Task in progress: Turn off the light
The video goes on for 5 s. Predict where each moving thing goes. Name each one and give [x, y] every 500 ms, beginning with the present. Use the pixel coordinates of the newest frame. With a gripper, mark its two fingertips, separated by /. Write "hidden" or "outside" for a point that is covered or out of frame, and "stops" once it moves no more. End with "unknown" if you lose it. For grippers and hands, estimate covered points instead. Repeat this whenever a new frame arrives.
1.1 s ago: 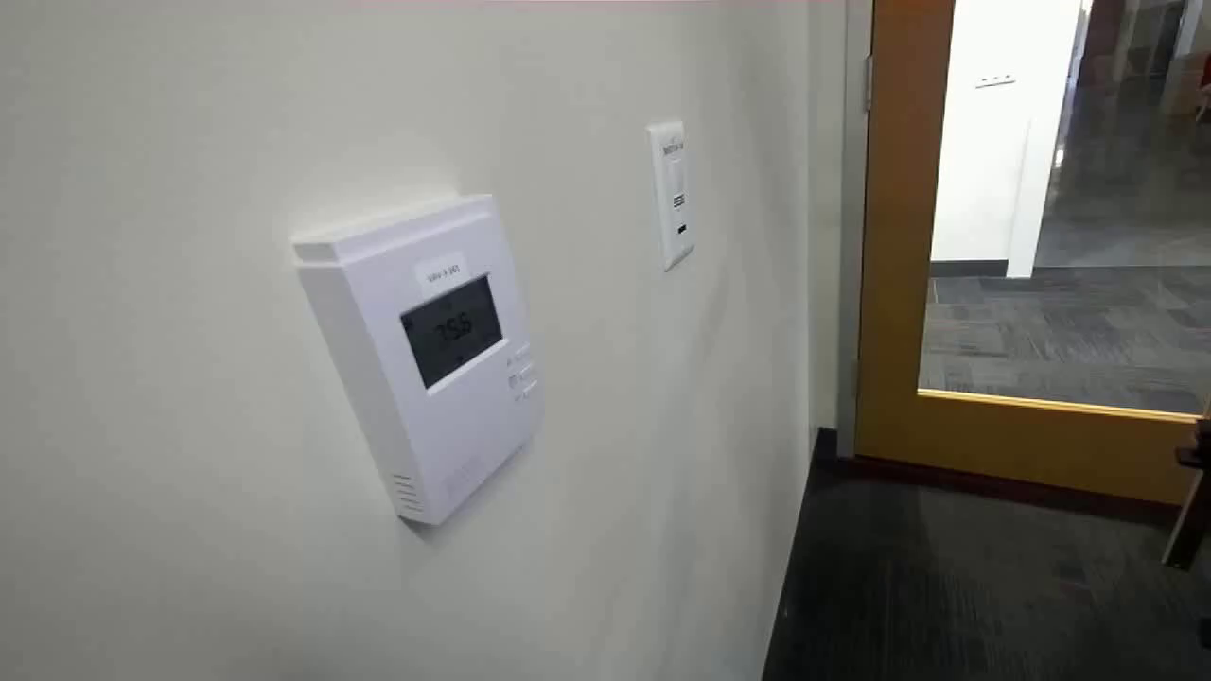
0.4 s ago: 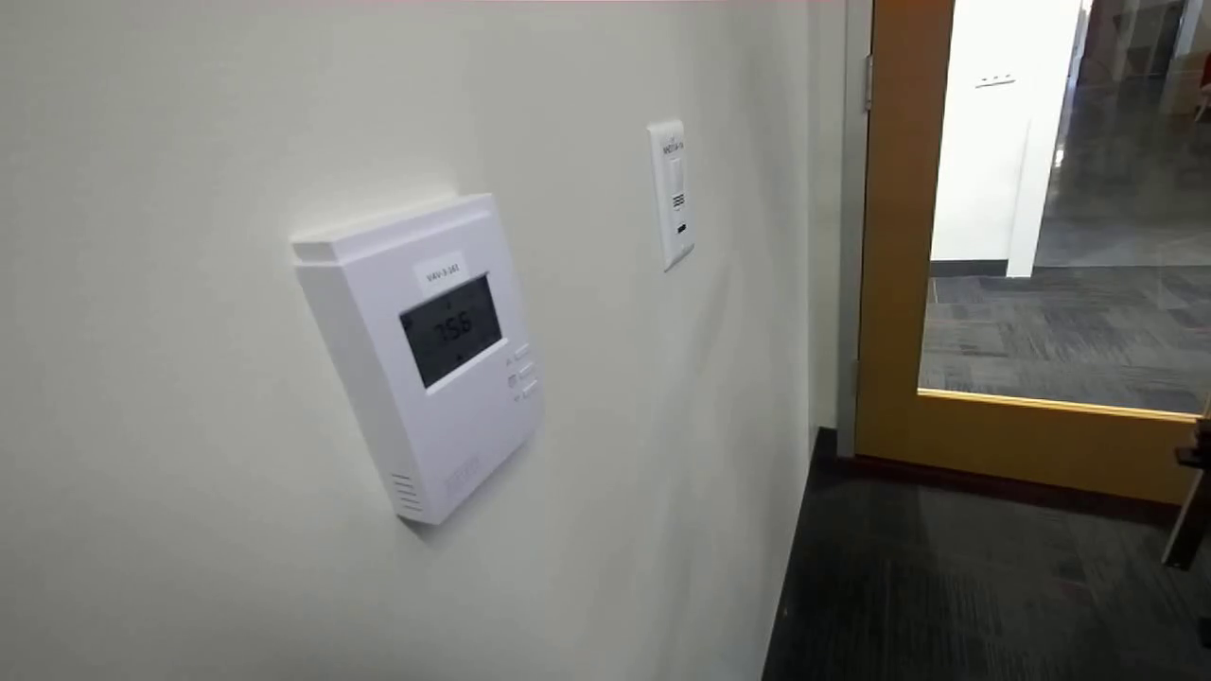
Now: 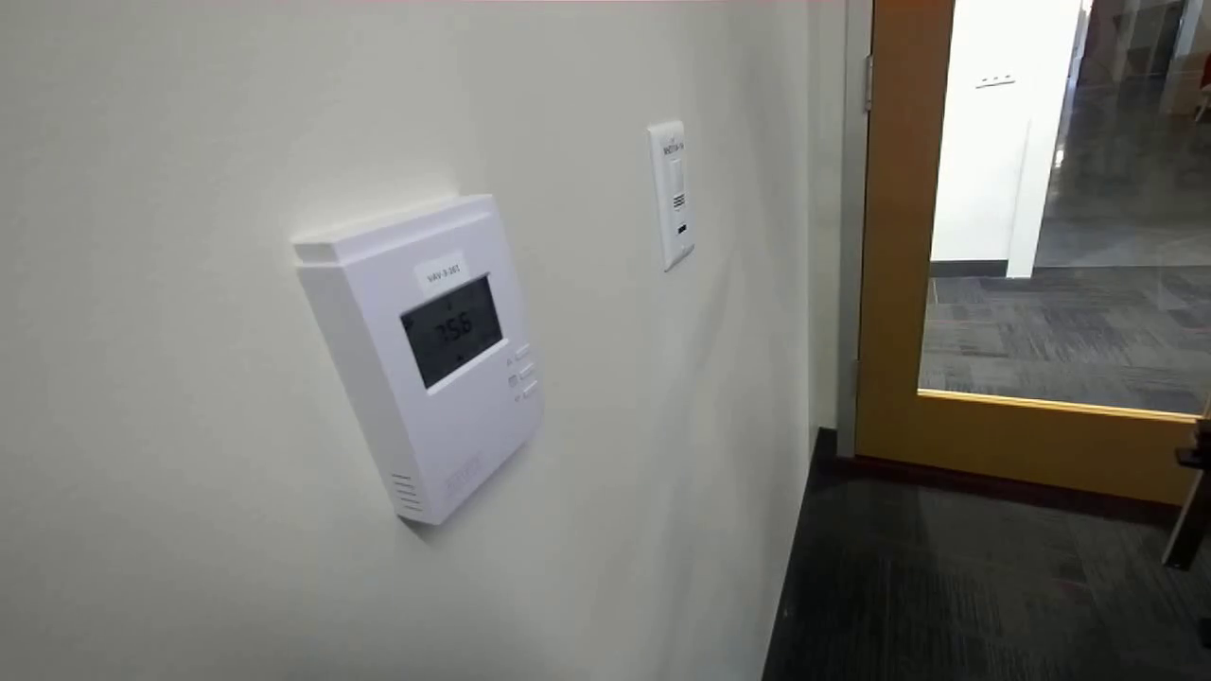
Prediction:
gripper: outside outside outside outside [833, 72]/[833, 86] [834, 148]/[838, 172] [808, 184]/[806, 199] [765, 214]/[765, 214] [744, 199]/[744, 199] [705, 178]/[705, 178] [699, 211]/[699, 212]

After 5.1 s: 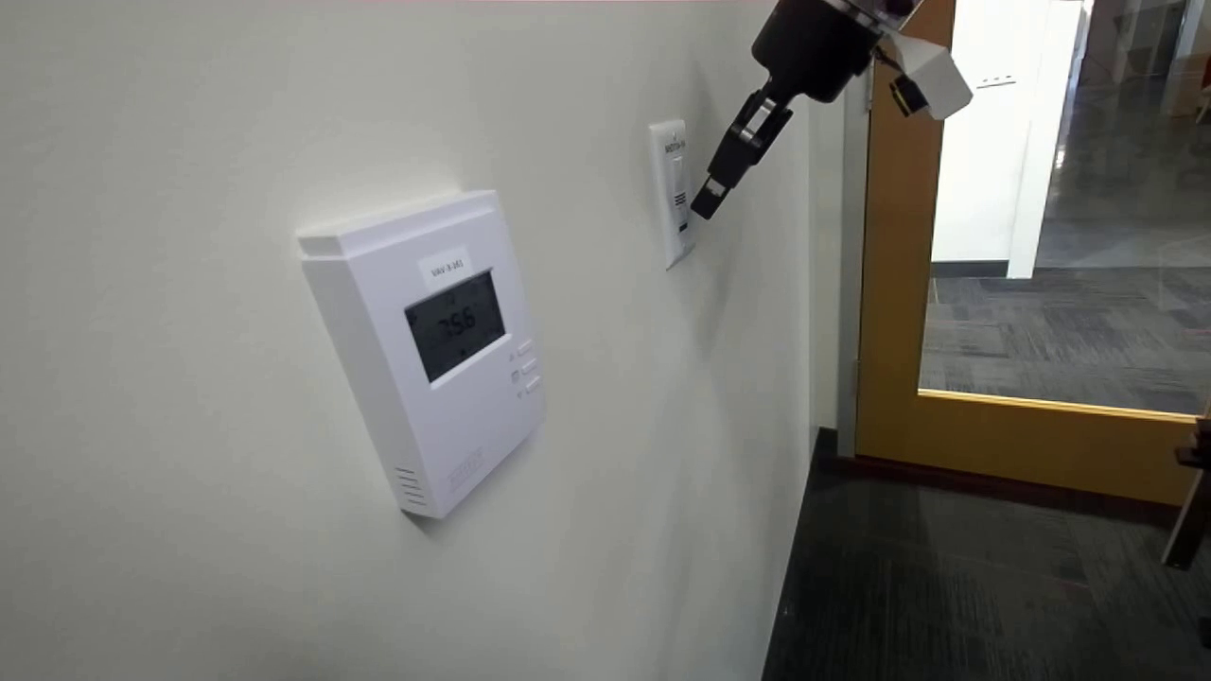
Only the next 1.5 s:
gripper: [697, 215]/[697, 215] [694, 223]/[693, 223] [768, 200]/[768, 200] [771, 181]/[771, 182]

